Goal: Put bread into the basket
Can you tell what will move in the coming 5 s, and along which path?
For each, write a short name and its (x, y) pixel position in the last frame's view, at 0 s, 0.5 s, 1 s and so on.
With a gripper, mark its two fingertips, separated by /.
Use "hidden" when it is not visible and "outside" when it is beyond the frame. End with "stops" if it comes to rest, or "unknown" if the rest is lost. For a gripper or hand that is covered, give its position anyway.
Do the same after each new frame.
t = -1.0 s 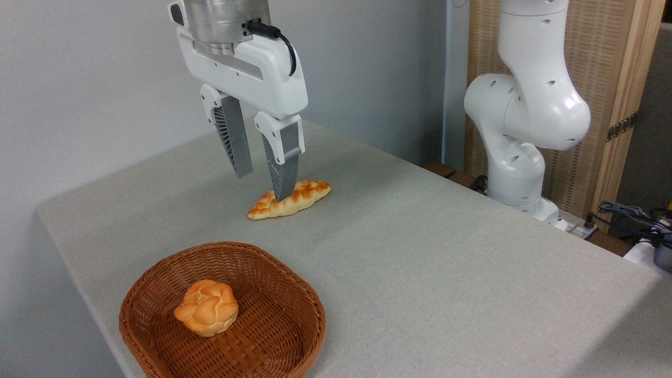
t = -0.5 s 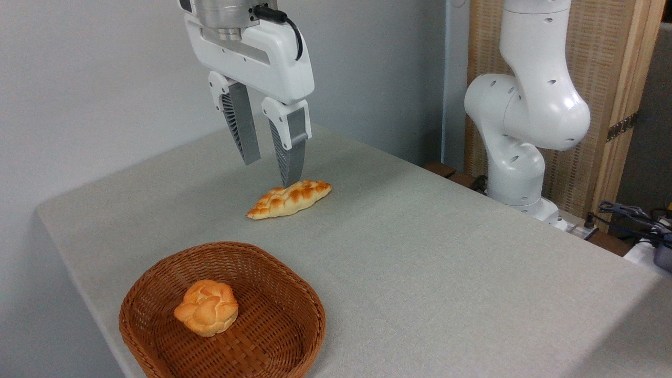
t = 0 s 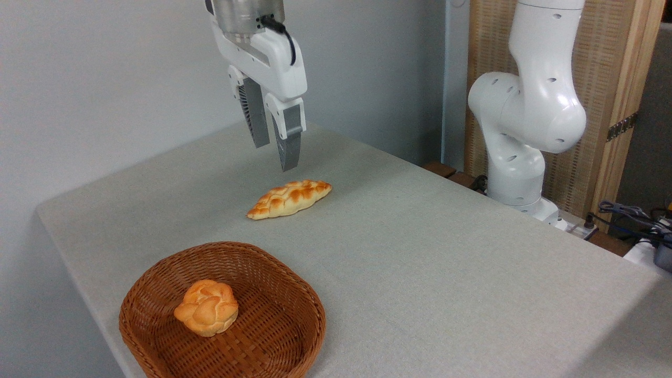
long braided bread: (289, 200) (289, 200) (288, 199) (287, 198) (287, 198) (288, 198) (284, 200) (268, 209) (251, 218) (230, 234) (229, 257)
robot gripper: (262, 146)/(290, 169) (278, 169)/(302, 189) (288, 187)/(307, 205) (288, 193)/(304, 208) (290, 196)/(301, 206) (291, 197)/(300, 204) (289, 199)/(297, 205) (274, 206)/(284, 212) (260, 214)/(271, 219) (240, 229)/(254, 235) (239, 249)/(252, 257)

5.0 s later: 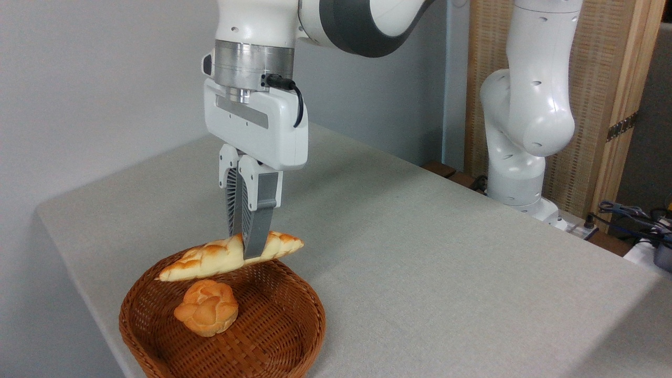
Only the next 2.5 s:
long braided bread: (229, 257) (240, 316) (248, 334) stops
robot gripper: (239, 249)/(252, 257) (230, 239)/(260, 268) (252, 184)/(295, 210) (262, 163)/(302, 188) (258, 163)/(298, 187) (255, 164)/(295, 187)

